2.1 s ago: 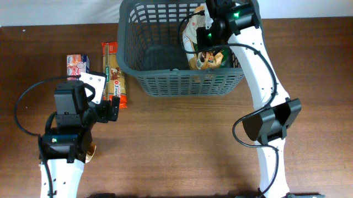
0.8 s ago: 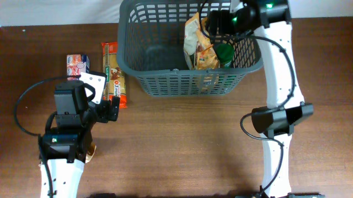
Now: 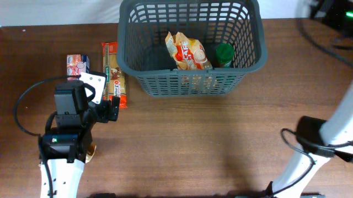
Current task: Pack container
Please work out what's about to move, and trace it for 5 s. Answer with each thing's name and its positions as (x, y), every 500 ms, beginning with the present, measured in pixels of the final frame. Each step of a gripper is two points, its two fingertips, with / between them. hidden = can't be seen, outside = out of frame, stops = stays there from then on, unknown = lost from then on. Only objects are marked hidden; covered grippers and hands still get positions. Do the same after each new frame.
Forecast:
blue Kleenex tissue multipack: (77, 88) (77, 88) (77, 88) (77, 88) (77, 88) (77, 88) (77, 88) (77, 88) (77, 88) (77, 88) (73, 59)
robot's left gripper: (83, 92)/(115, 98) (83, 92)/(115, 98) (94, 90)/(124, 98) (111, 94)/(138, 104) (72, 90)/(104, 88) (44, 85)/(73, 75) (50, 79)/(78, 74) (63, 90)/(88, 89) (70, 92)/(95, 92) (74, 98)/(97, 97) (76, 91)/(79, 91)
robot's right gripper: (317, 5)/(351, 21) outside (333, 78)/outside stops

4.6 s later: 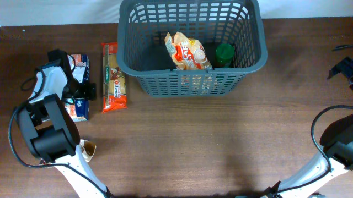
blue Kleenex tissue multipack: (77, 88) (72, 52) (67, 16) (138, 3) (200, 16) (213, 29) (213, 35) stops
robot's left gripper: (75, 98)/(96, 97) (74, 89)/(77, 89) (43, 24)/(47, 24) outside (207, 8)/(209, 10) (211, 20)/(217, 26) (204, 20)/(220, 35) (122, 5)/(150, 16) (66, 37)/(97, 37) (80, 66)/(106, 63) (103, 71)/(127, 71)

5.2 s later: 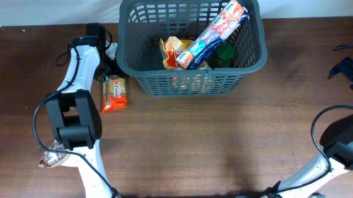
blue Kleenex tissue multipack: (212, 35) (212, 35) (212, 35) (212, 35) (212, 35) (212, 35) (212, 35) (212, 35) (202, 45) (198, 47) (198, 47)
orange spaghetti packet: (114, 77) (114, 77) (114, 76) (108, 50) (106, 22) (124, 6) (160, 18) (174, 33) (169, 48) (168, 51) (168, 51)
robot's left gripper: (105, 74)/(128, 74) (107, 80)/(129, 80) (114, 80)/(119, 80) (116, 75)/(117, 75) (94, 13)/(94, 13) outside (171, 12)/(171, 13) (176, 35)/(177, 36) (161, 28)/(185, 41) (126, 16)/(157, 29) (97, 34)/(130, 35)

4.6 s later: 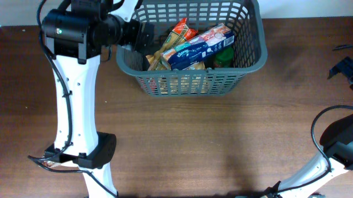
robot's left gripper: (122, 23)/(154, 35) (88, 34)/(122, 33) (40, 92)/(74, 72) (46, 137)/(63, 106) (63, 148)/(69, 118) (69, 161)/(71, 132) (74, 165)/(79, 137) (70, 166)/(75, 138) (70, 168)/(75, 141) (74, 164)/(78, 137) (76, 166)/(79, 139)

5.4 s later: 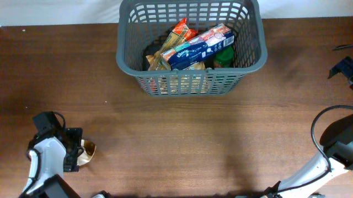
crumpled beige pouch: (68, 153) (67, 152) (65, 148) (52, 55) (146, 17) (163, 31) (157, 40) (152, 46) stops
robot's left gripper: (75, 165)/(78, 139) (77, 166)/(80, 141) (77, 152)/(77, 152) (35, 28)/(36, 27) outside (168, 27)/(169, 27) (160, 40)/(181, 44) (139, 14)/(169, 20) (86, 52)/(130, 64) (59, 136)/(104, 145) (61, 191)/(99, 195)

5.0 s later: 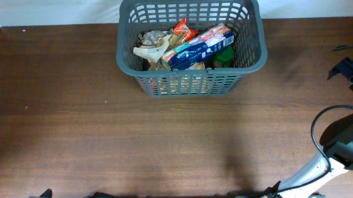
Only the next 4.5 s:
robot's left gripper: (61, 191)/(99, 195) (81, 146)/(118, 153) (98, 125)/(131, 134) (88, 117)/(122, 122) (95, 118)/(126, 121) (94, 121)/(124, 123) stops
robot's right gripper: (331, 80)/outside (331, 80)/outside (331, 80)/outside (331, 80)/outside (331, 80)/outside (331, 80)/outside (331, 80)/outside (331, 80)/outside (331, 80)/outside (337, 72)/outside

